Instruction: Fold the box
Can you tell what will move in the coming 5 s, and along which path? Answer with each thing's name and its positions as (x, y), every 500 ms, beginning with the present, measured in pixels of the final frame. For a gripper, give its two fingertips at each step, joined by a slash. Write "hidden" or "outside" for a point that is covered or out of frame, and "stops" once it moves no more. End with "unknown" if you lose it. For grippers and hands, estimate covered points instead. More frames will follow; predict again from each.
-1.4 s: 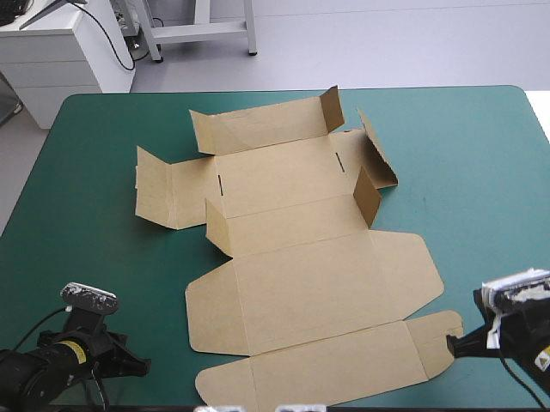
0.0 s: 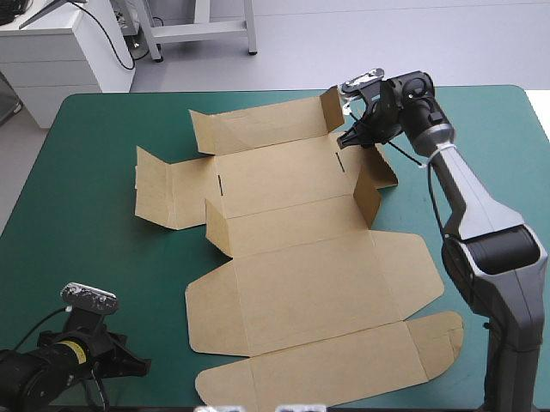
brown cardboard box: (302, 254) (302, 254) (302, 254) (302, 254) (296, 260) (298, 266) (309, 279) (302, 279) (300, 276) (299, 271) (298, 269)
right gripper: (365, 147)/(388, 137) (368, 148)/(385, 141) (372, 150)/(382, 145) (375, 151)/(380, 148) (357, 139)/(362, 136) (328, 133)/(331, 129) (301, 143)/(303, 138) (268, 159)/(270, 153) (251, 168)/(251, 162) (241, 170)/(241, 164) (244, 163)/(247, 150)

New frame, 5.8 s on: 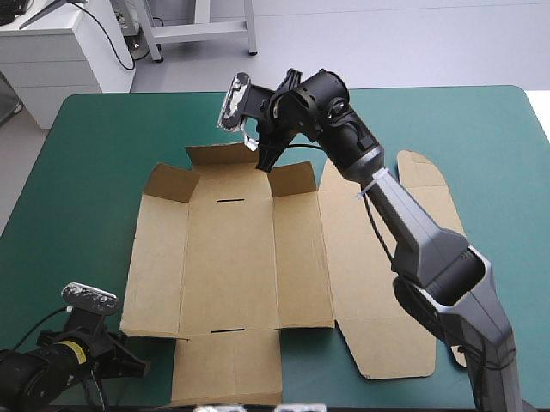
left gripper: (122, 342)/(73, 334) (117, 310)/(69, 303) (113, 278)/(65, 271) (109, 259)/(62, 251) (106, 248)/(60, 237) (103, 236)/(59, 224) (111, 251)/(78, 246) (128, 273)/(108, 279) (146, 278)/(129, 285) (164, 285)/(150, 290) (171, 286)/(166, 288)
right gripper: (260, 147)/(269, 118) (319, 157)/(338, 130) (379, 167)/(407, 142) (411, 190)/(444, 168) (422, 223)/(457, 202) (434, 256)/(471, 236) (438, 270)/(476, 250) stops

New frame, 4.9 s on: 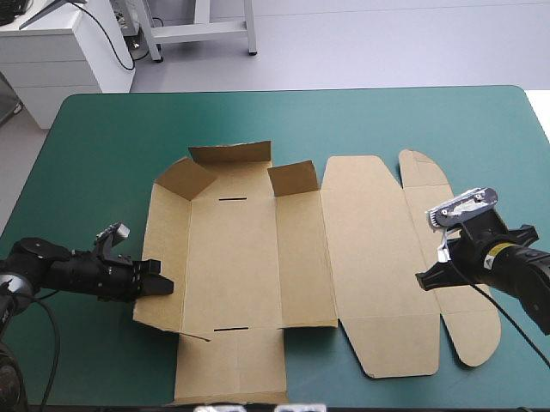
brown cardboard box: (304, 267) (305, 265) (309, 249) (327, 269) (321, 271) (311, 282) (306, 288) stops
left gripper: (172, 288)/(167, 289) (169, 279)/(165, 281) (176, 201)/(172, 198) (216, 174)/(213, 170) (242, 167)/(241, 162) (256, 176)/(256, 171) (259, 182)/(258, 177) stops
right gripper: (438, 270)/(476, 250) (438, 270)/(476, 250) (444, 267)/(484, 245) (463, 257)/(506, 237) (463, 254)/(507, 235) (463, 253)/(507, 235) (460, 238)/(506, 226) (442, 210)/(485, 200) (419, 179)/(458, 169) (397, 147)/(430, 139) (391, 152)/(423, 143)

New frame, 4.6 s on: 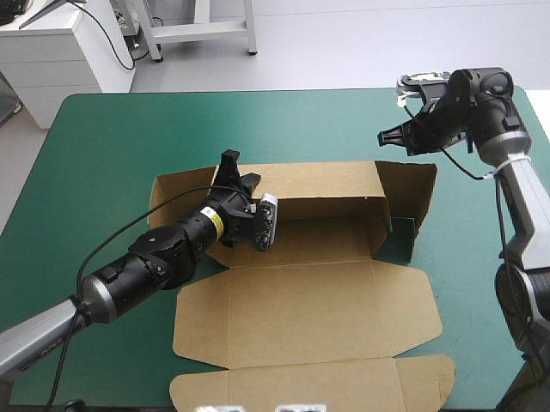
brown cardboard box: (305, 290) (304, 290) (302, 290) (301, 290) (300, 289) (299, 289) (298, 289) (298, 289) (292, 289) (286, 291) (291, 290)
left gripper: (259, 185)/(258, 179) (258, 184)/(257, 179) (257, 183)/(257, 178) (255, 182)/(255, 177) (254, 181)/(253, 176) (253, 181)/(253, 176) (253, 181)/(253, 176) (253, 181)/(252, 176) (249, 180)/(248, 175) (253, 191)/(252, 174) (266, 213)/(270, 173)
right gripper: (392, 141)/(425, 132) (391, 155)/(422, 146) (390, 169)/(420, 159) (383, 189)/(410, 174) (383, 209)/(408, 192) (384, 224)/(413, 205) (373, 233)/(403, 208) (355, 237)/(385, 209) (345, 231)/(373, 205) (350, 224)/(367, 207) (357, 214)/(366, 207)

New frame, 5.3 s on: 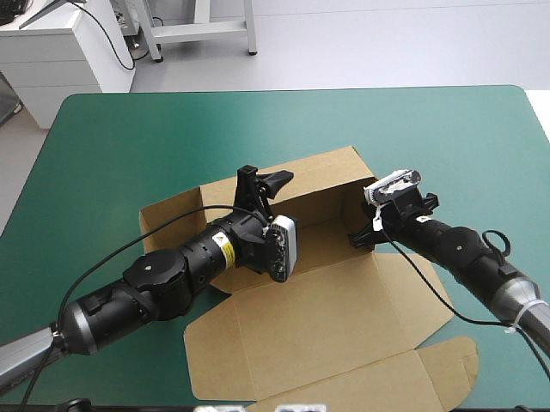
brown cardboard box: (307, 288) (315, 282) (316, 282) (325, 288) (336, 271) (340, 271) (337, 265) (334, 259) (331, 253) (332, 252) (350, 230)
left gripper: (279, 227)/(291, 176) (277, 220)/(277, 167) (194, 172)/(158, 128) (121, 142)/(84, 122) (127, 151)/(95, 129) (129, 151)/(95, 127) (126, 154)/(92, 131) (123, 157)/(89, 135) (120, 160)/(87, 139) (120, 160)/(87, 140) (120, 168)/(89, 151)
right gripper: (363, 209)/(370, 204) (376, 204)/(381, 200) (377, 204)/(383, 201) (389, 209)/(395, 205) (409, 190)/(416, 187) (392, 177)/(401, 174) (386, 177)/(399, 172) (380, 176)/(397, 169) (375, 176)/(395, 168) (384, 178)/(391, 175) (416, 145)/(424, 142)

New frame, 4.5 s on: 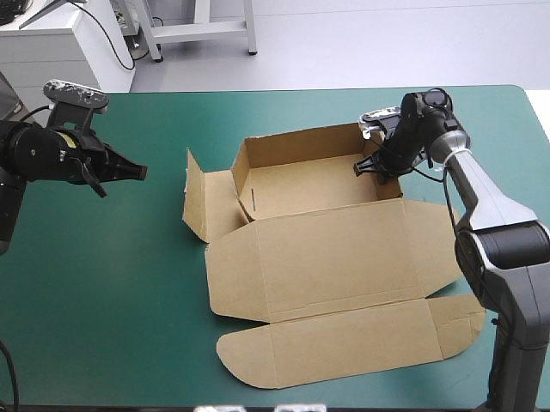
brown cardboard box: (331, 253) (349, 232) (366, 211) (375, 202) (376, 203) (377, 204) (370, 205) (363, 205) (348, 189) (344, 180) (342, 175)
left gripper: (120, 160)/(87, 139) (120, 167)/(89, 150) (120, 175)/(92, 162) (143, 175)/(122, 164) (184, 169)/(173, 160) (225, 162)/(223, 156) (235, 158)/(231, 148) (243, 154)/(237, 140) (243, 147)/(233, 134) (260, 130)/(236, 126) (257, 107)/(225, 107)
right gripper: (382, 180)/(388, 178) (414, 147)/(421, 145) (446, 114)/(454, 112) (458, 102)/(467, 100) (457, 105)/(466, 103) (456, 108)/(465, 105) (441, 107)/(450, 104) (425, 106)/(434, 103) (415, 98)/(424, 96) (413, 95)/(421, 93) (412, 93)/(420, 92)

